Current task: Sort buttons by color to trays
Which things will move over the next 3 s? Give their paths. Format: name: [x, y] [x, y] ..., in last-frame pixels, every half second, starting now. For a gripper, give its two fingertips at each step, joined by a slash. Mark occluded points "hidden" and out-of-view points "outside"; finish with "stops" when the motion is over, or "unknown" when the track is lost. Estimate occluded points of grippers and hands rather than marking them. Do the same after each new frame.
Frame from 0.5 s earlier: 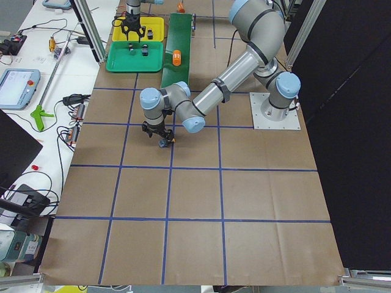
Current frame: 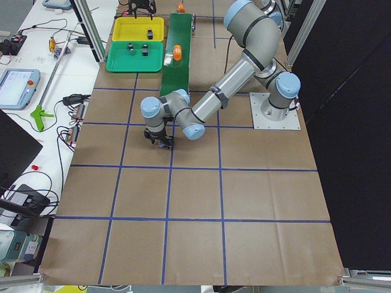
orange cylinder: [177, 53] [178, 47] [178, 41] [179, 36] [180, 31] [180, 26] [181, 22]
robot's left gripper: [154, 143]/[168, 148] [158, 145]/[165, 147] [161, 144]/[161, 144] [161, 142]/[161, 142] stops
robot's right gripper: [156, 15]/[141, 14] [180, 6]/[166, 6] [186, 9]/[172, 9] [186, 9]/[172, 9] [186, 9]/[172, 8] [182, 8]/[168, 6] [182, 5]/[168, 2]

